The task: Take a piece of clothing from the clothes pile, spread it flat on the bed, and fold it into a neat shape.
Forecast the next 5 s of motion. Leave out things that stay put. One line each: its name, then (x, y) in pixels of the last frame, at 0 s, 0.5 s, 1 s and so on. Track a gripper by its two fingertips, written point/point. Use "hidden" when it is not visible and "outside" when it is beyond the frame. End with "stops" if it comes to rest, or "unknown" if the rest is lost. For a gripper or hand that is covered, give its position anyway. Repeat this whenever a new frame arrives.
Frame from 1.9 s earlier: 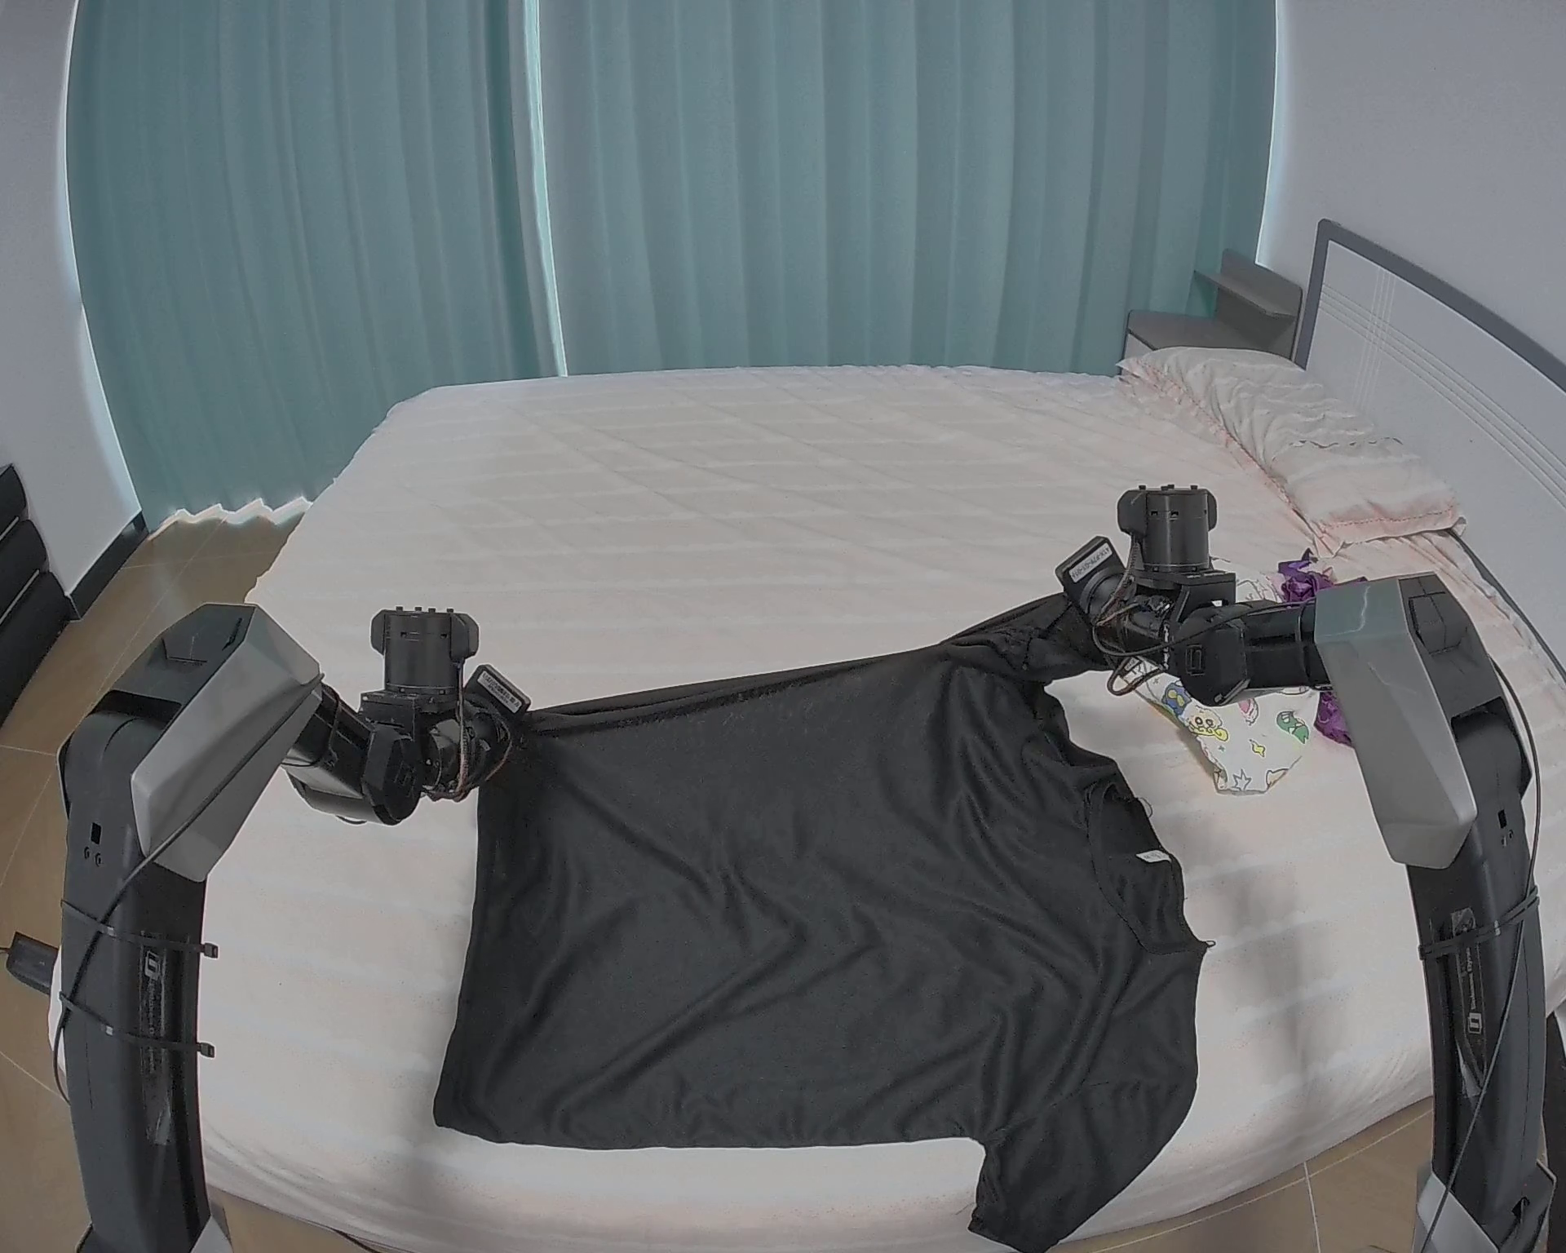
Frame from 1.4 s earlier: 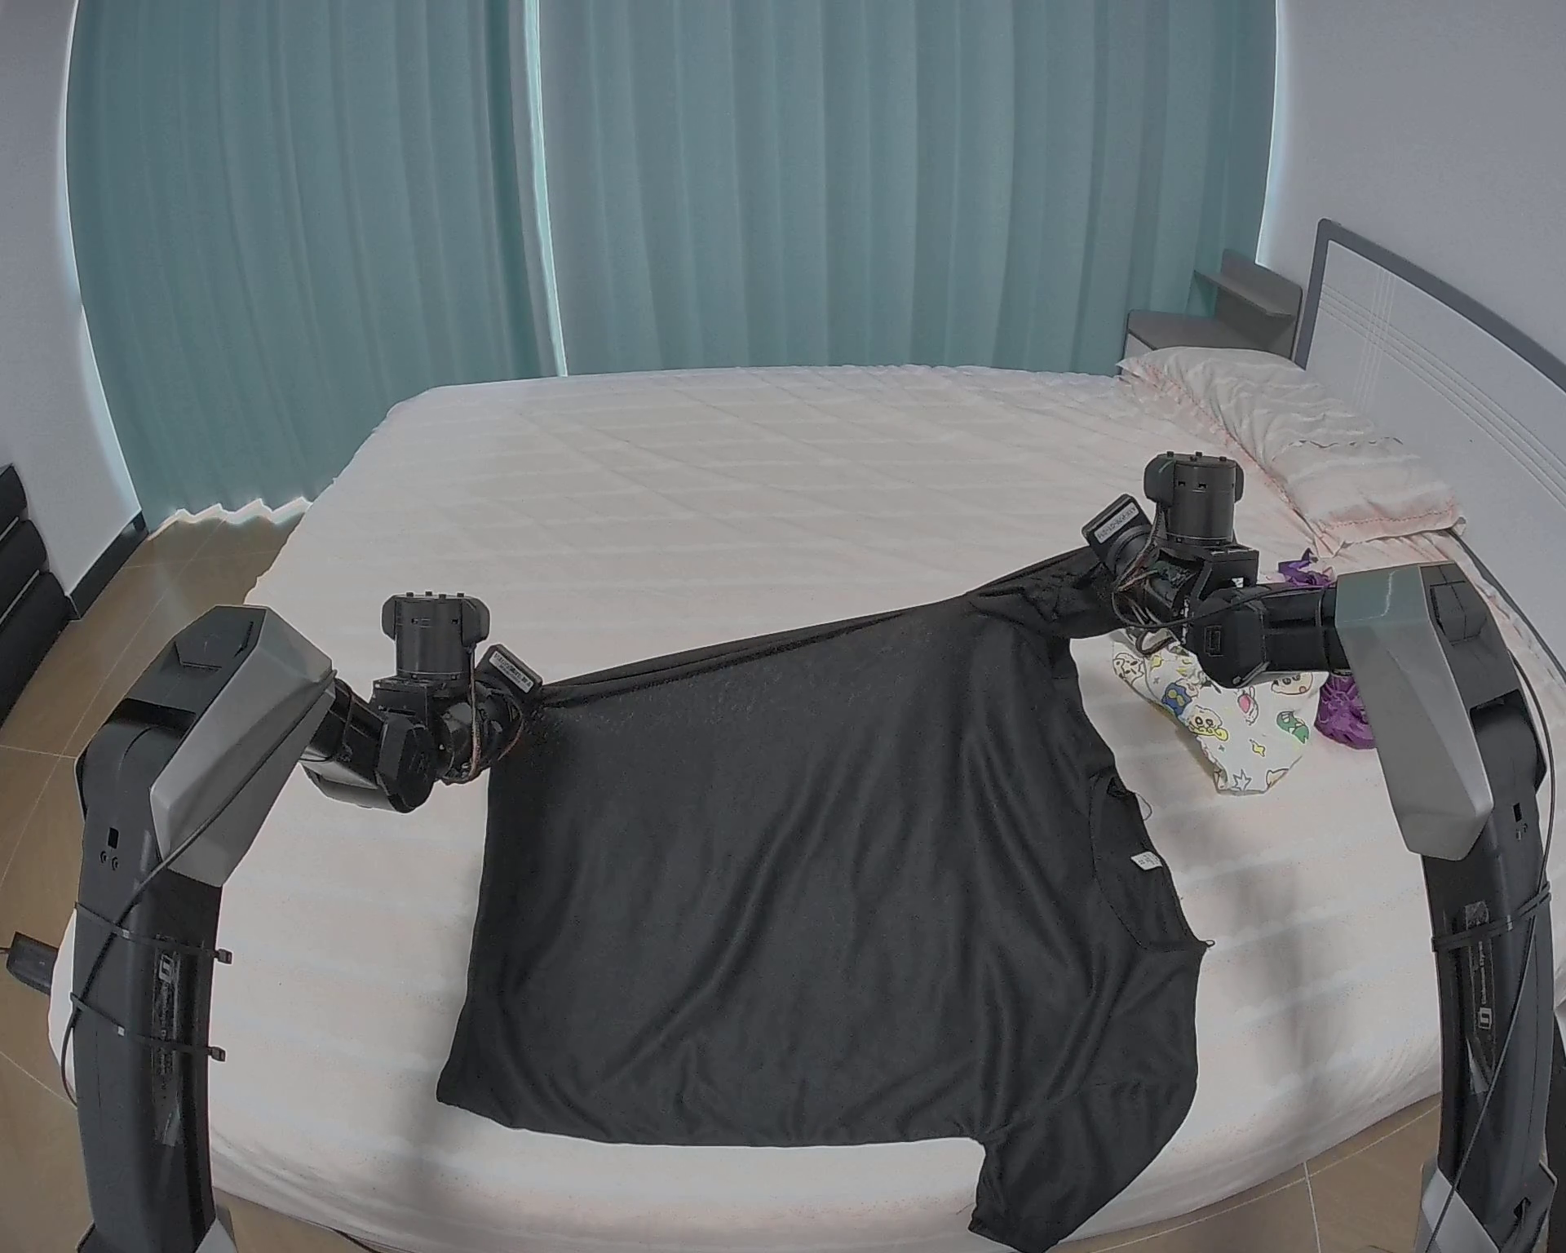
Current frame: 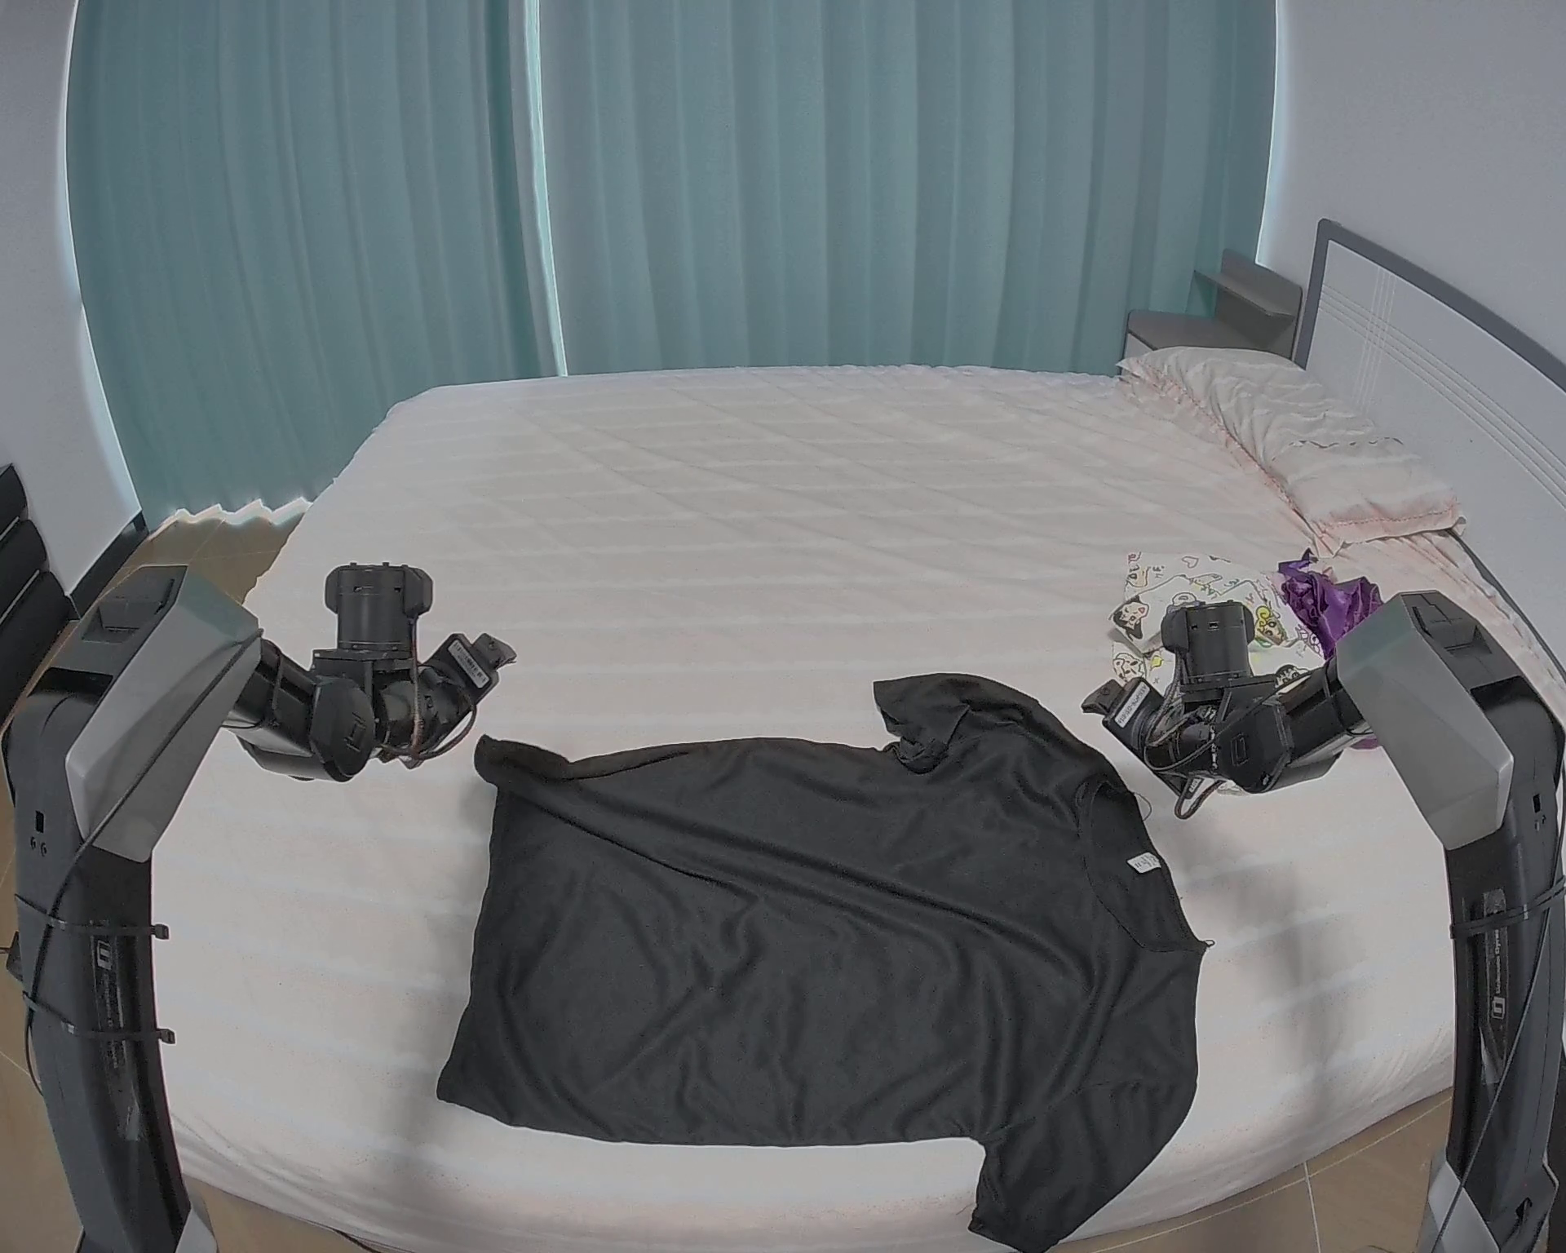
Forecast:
black T-shirt: (842, 945) (842, 945) (842, 945) (842, 945) (849, 940) (861, 935) (861, 935) (877, 899) (893, 860) (918, 833) (917, 817)
robot's left gripper: (443, 731)/(510, 661) (447, 810)/(516, 741) (473, 915)/(532, 835) (473, 942)/(532, 861) (475, 949)/(535, 868) (476, 951)/(536, 871) (476, 952)/(536, 871) (476, 938)/(533, 855) (472, 982)/(528, 895) (469, 991)/(527, 905) (494, 997)/(552, 910)
robot's right gripper: (1091, 706)/(1156, 767) (1068, 719)/(1141, 763) (1047, 722)/(1125, 745) (1023, 718)/(1094, 739) (1102, 700)/(1106, 702) (1143, 676)/(1147, 678) (1138, 679)/(1166, 695) (1136, 724)/(1209, 767) (1187, 826)/(1254, 890) (1179, 864)/(1230, 945) (1165, 897)/(1218, 974)

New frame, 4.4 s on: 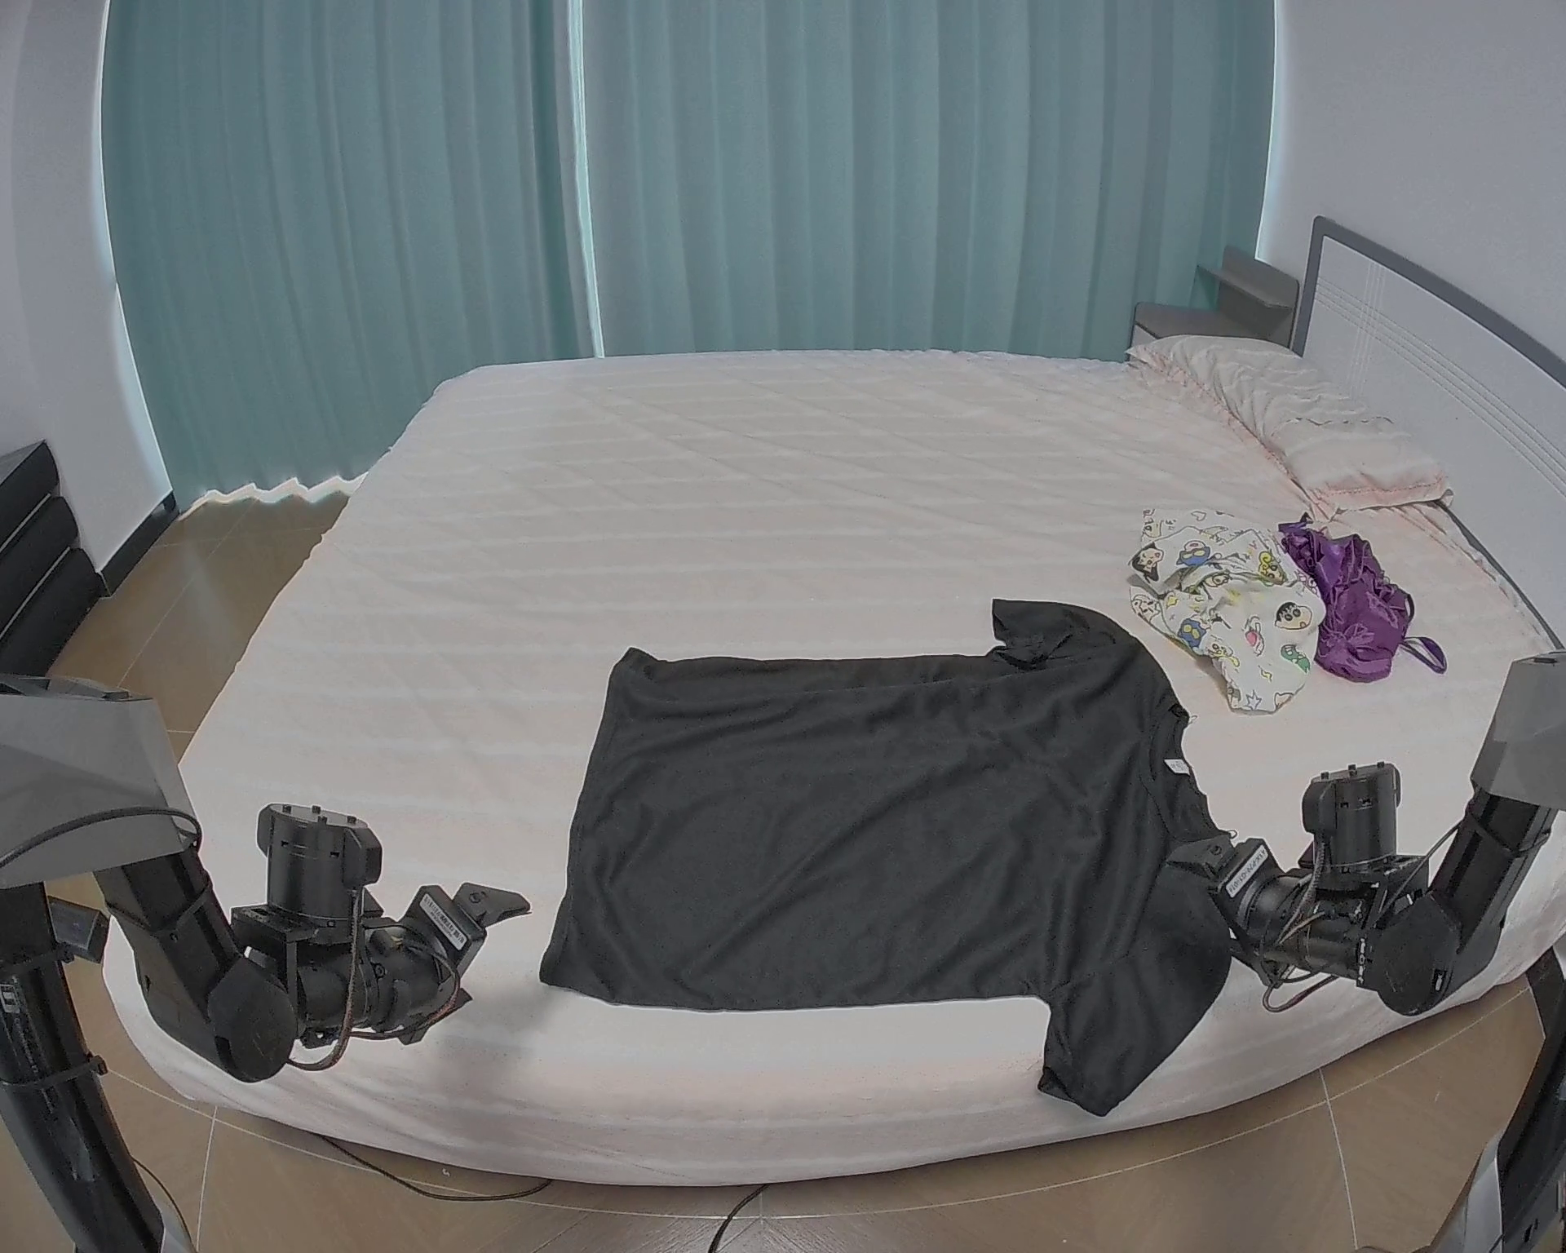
black T-shirt: (918, 834) (918, 825) (913, 764) (911, 753) (914, 785) (919, 820) (923, 848) (900, 865) (859, 868) (848, 873) (837, 878)
robot's left gripper: (465, 992)/(524, 906) (488, 996)/(546, 908) (490, 984)/(548, 897) (494, 984)/(551, 896) (494, 985)/(551, 898) (491, 987)/(548, 900) (487, 986)/(542, 898) (488, 991)/(544, 903) (456, 1009)/(528, 940) (424, 1033)/(507, 978) (447, 1015)/(452, 1012)
robot's right gripper: (1180, 857)/(1231, 938) (1166, 894)/(1218, 971) (1157, 907)/(1211, 983) (1154, 909)/(1208, 984) (1152, 912)/(1207, 986) (1151, 913)/(1207, 987) (1149, 913)/(1205, 986) (1150, 912)/(1205, 986) (1149, 915)/(1205, 988) (1143, 934)/(1204, 1003) (1136, 961)/(1205, 1016)

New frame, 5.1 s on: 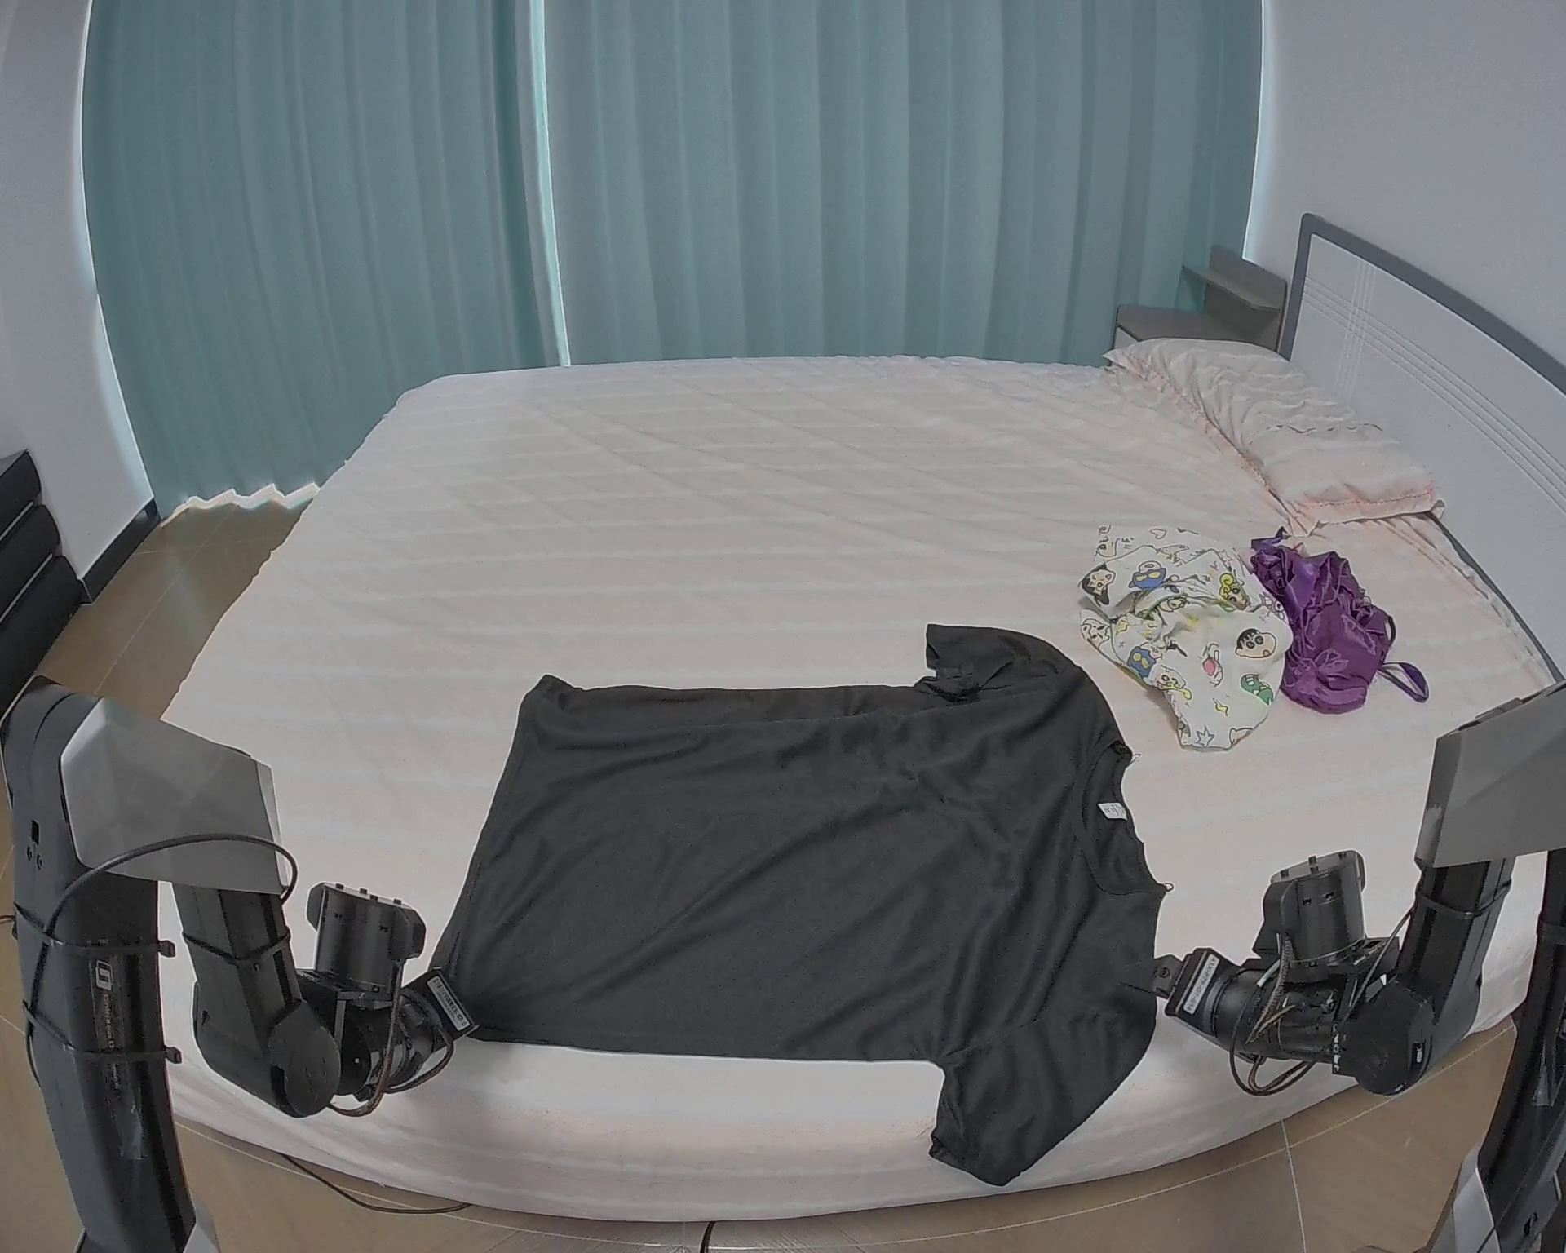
black T-shirt: (834, 879) (817, 879) (815, 879) (810, 857) (808, 850) (811, 849) (812, 849) (814, 853) (821, 878) (822, 899) (819, 912)
robot's left gripper: (438, 1019)/(443, 1016) (397, 1009)/(402, 1005) (396, 1004)/(401, 1001) (400, 1002)/(405, 999) (404, 1007)/(409, 1004) (405, 1007)/(410, 1004) (405, 1007)/(410, 1004) (405, 1007)/(410, 1004) (404, 1014)/(409, 1011) (406, 1074)/(412, 1072) (405, 1101)/(413, 1100)
robot's right gripper: (1127, 972)/(1201, 1019) (1082, 973)/(1165, 1003) (1068, 948)/(1122, 964) (1099, 873)/(1104, 874) (1056, 848)/(1124, 864) (1091, 880)/(1177, 908) (1012, 1047)/(1107, 1068) (1003, 1068)/(1068, 1078) (1097, 1105)/(1102, 1105) (1148, 1146)/(1153, 1145) (1144, 1180)/(1156, 1178)

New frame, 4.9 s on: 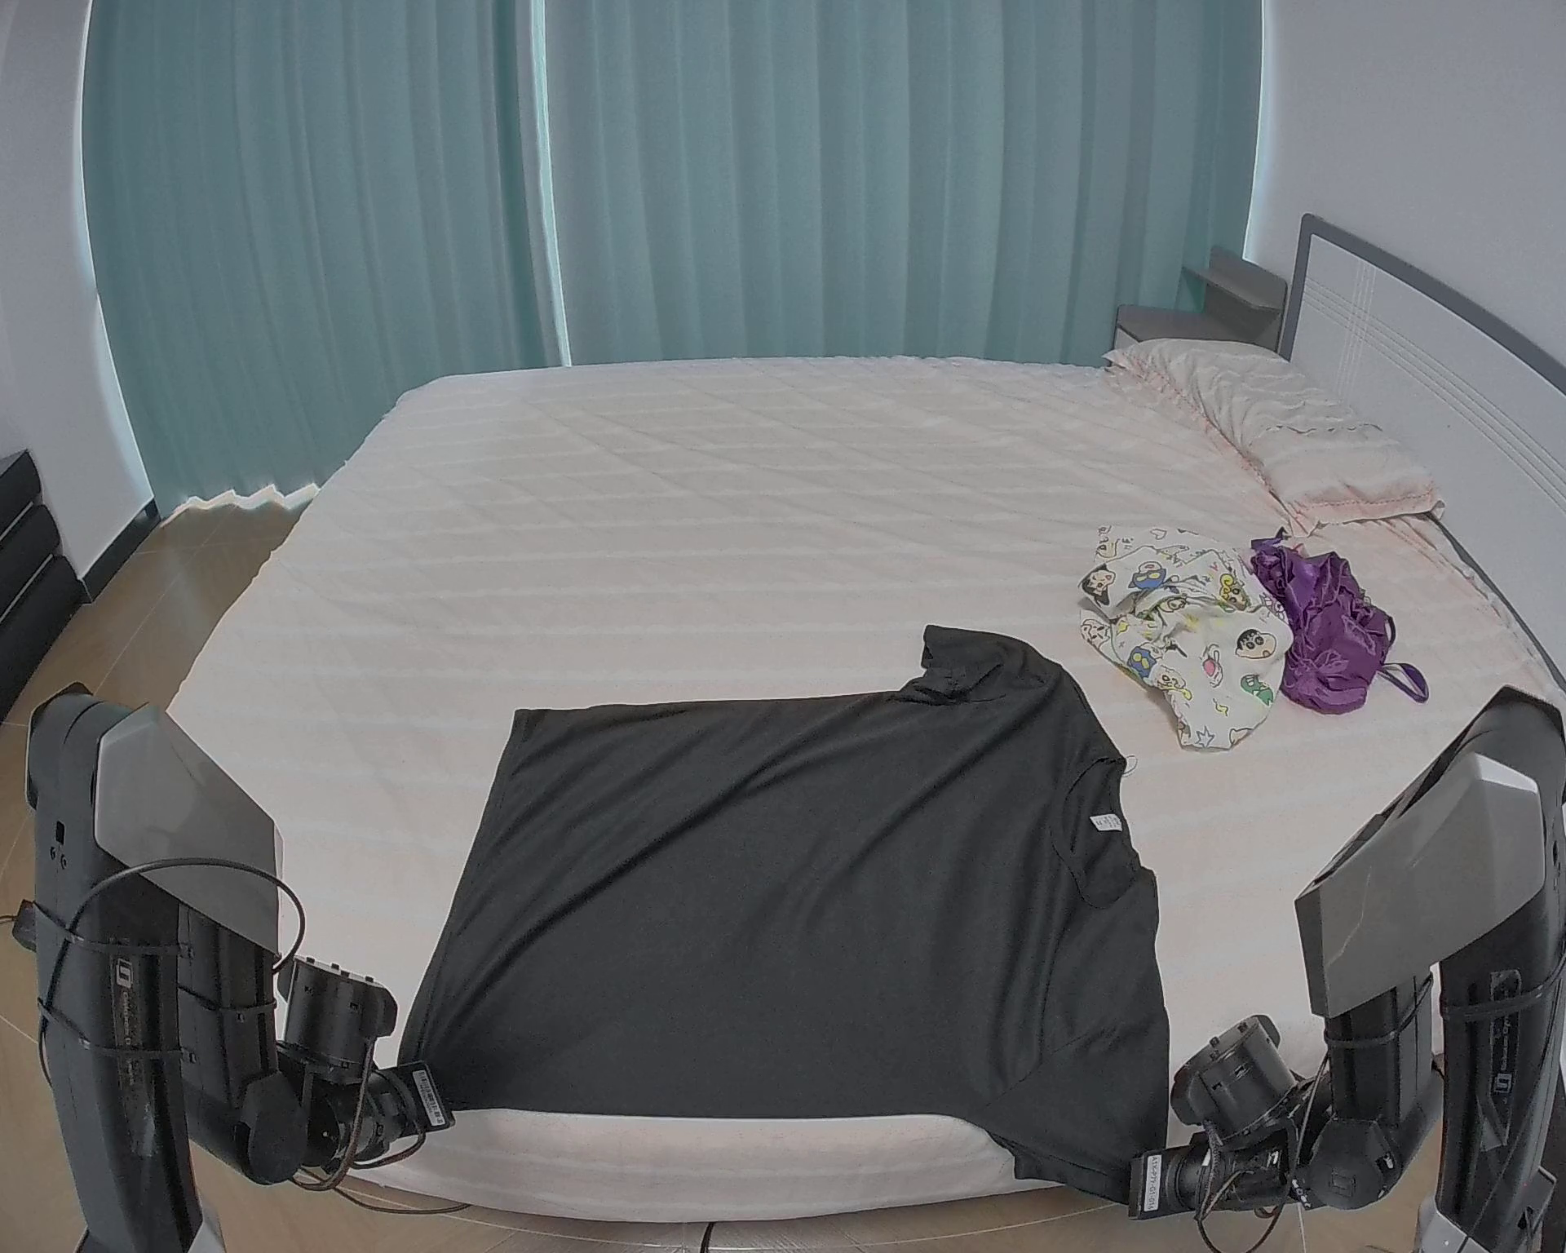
black T-shirt: (820, 913) (817, 910) (817, 910) (816, 937) (815, 964) (816, 987) (817, 1008) stops
robot's left gripper: (406, 1097)/(413, 1096) (359, 1104)/(459, 1086) (348, 1011)/(441, 978) (350, 955)/(427, 898) (350, 946)/(423, 886) (355, 952)/(427, 891) (359, 958)/(431, 898) (384, 854)/(453, 791) (440, 811)/(510, 753) (480, 816)/(538, 777) (457, 768)/(461, 766)
robot's right gripper: (1149, 1179)/(1154, 1179) (1103, 1155)/(1208, 1146) (1164, 946)/(1252, 976) (1166, 843)/(1248, 886) (1149, 859)/(1230, 901) (1146, 867)/(1226, 911) (1139, 874)/(1221, 917) stops

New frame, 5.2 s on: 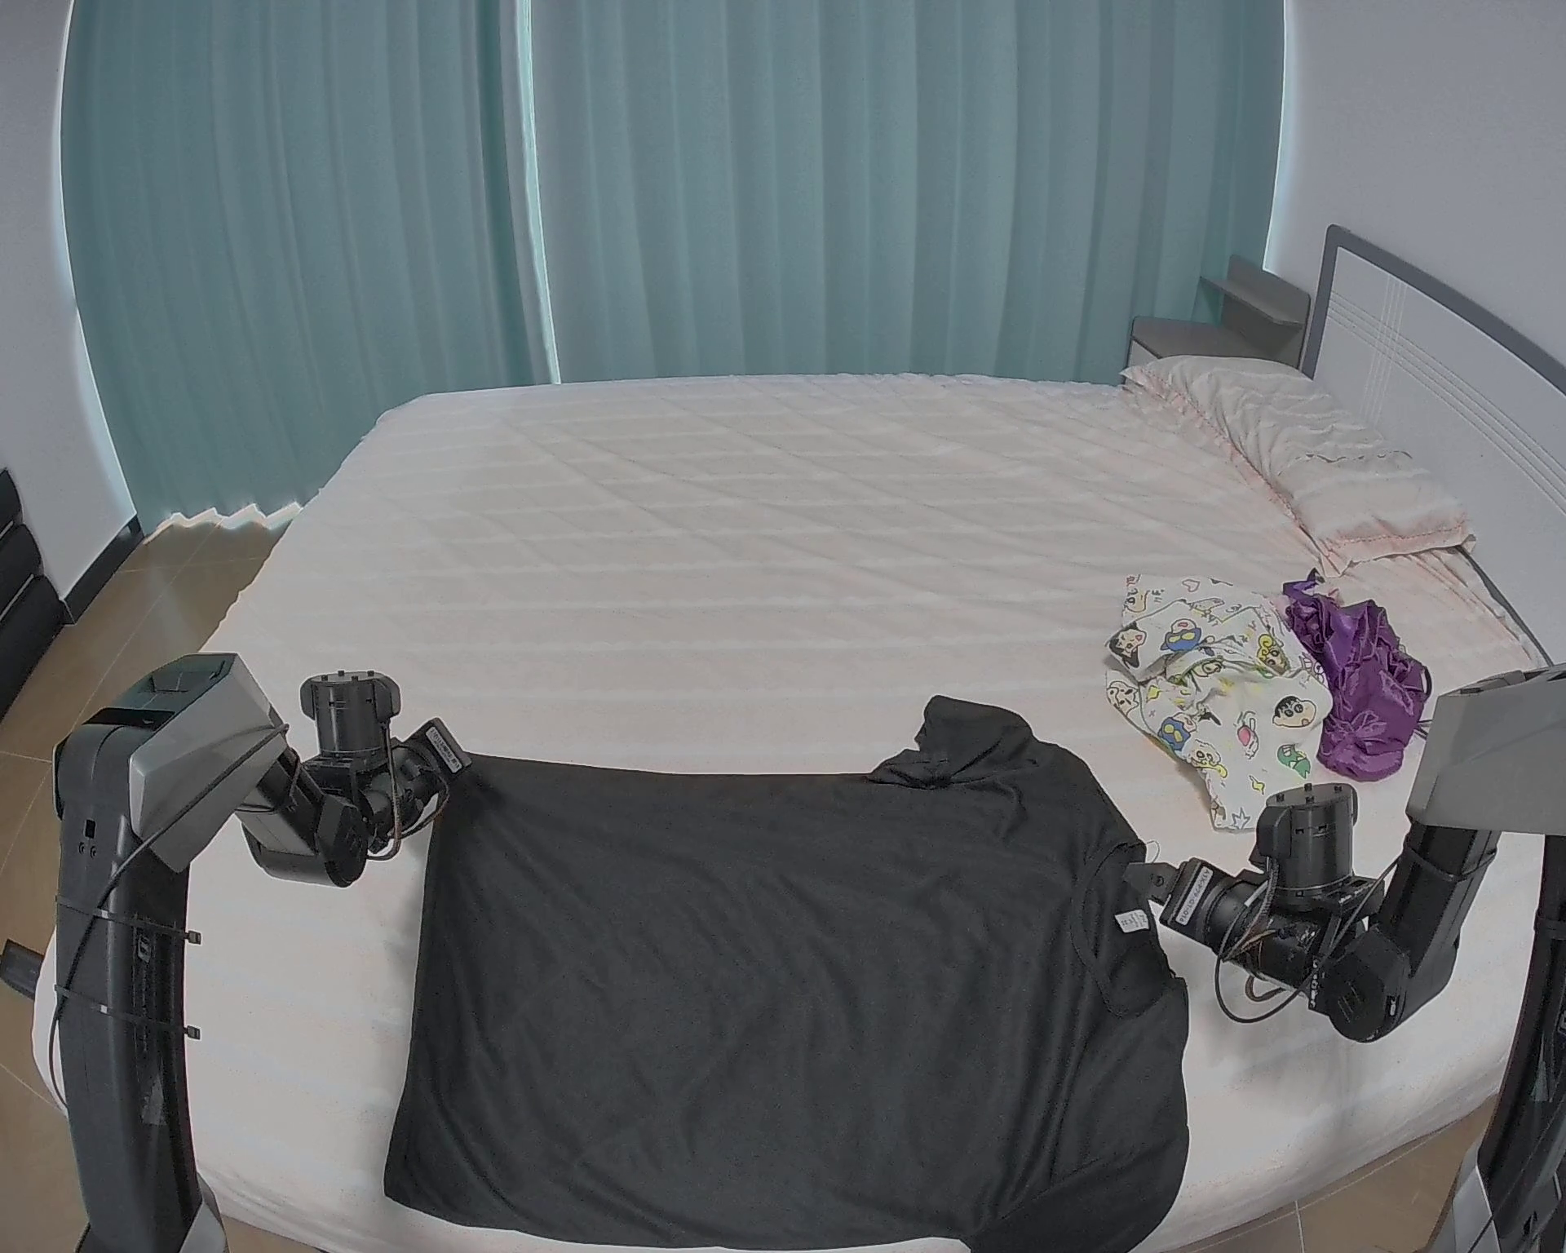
robot's left gripper: (442, 757)/(446, 754) (413, 777)/(470, 729) (390, 834)/(445, 764) (400, 885)/(445, 804) (402, 898)/(448, 818) stops
robot's right gripper: (1133, 870)/(1214, 913) (1112, 774)/(1187, 824) (1004, 673)/(1074, 744) (894, 707)/(964, 781) (879, 721)/(948, 792) (867, 631)/(922, 708) (931, 602)/(994, 671) (983, 667)/(1052, 723) (992, 703)/(1059, 748) (1056, 735)/(1060, 738) (1080, 779)/(1087, 783)

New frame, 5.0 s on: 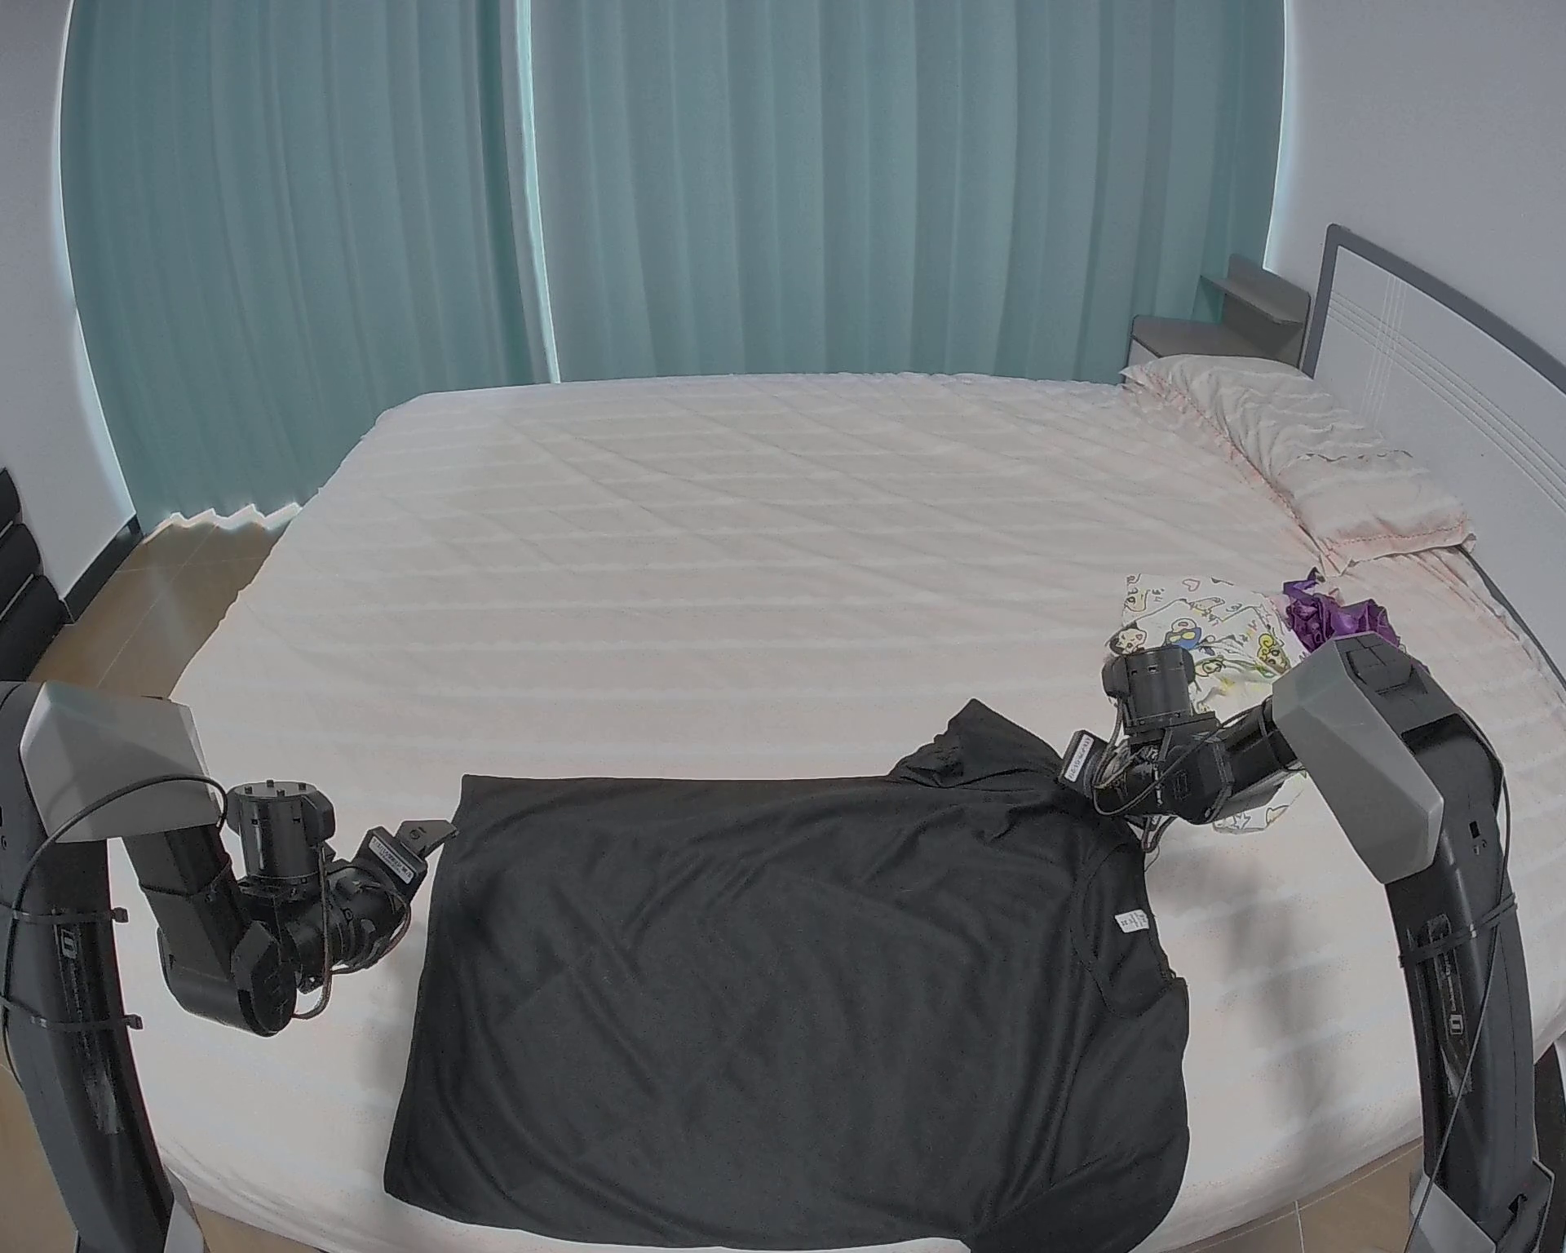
black T-shirt: (807, 1013) (807, 1013) (807, 1013) (813, 1000) (817, 1006) (818, 998) (819, 952) (817, 884) (817, 858) stops
robot's left gripper: (402, 909)/(448, 830) (402, 910)/(448, 831) (402, 911)/(448, 832) (402, 910)/(448, 831) (402, 912)/(448, 834) (403, 898)/(450, 821) (409, 939)/(461, 865) (398, 1041)/(455, 967) (407, 1051)/(483, 994) (429, 1018)/(468, 988) (429, 994)/(433, 989)
robot's right gripper: (1080, 779)/(1087, 783) (1036, 711)/(1113, 754) (1007, 728)/(1060, 757) (1063, 668)/(1067, 671) (1033, 670)/(1083, 705) (1072, 710)/(1145, 757) (1138, 787)/(1209, 839) (1169, 874)/(1227, 941) (1162, 880)/(1218, 947) (1159, 892)/(1218, 957) (1113, 929)/(1187, 962)

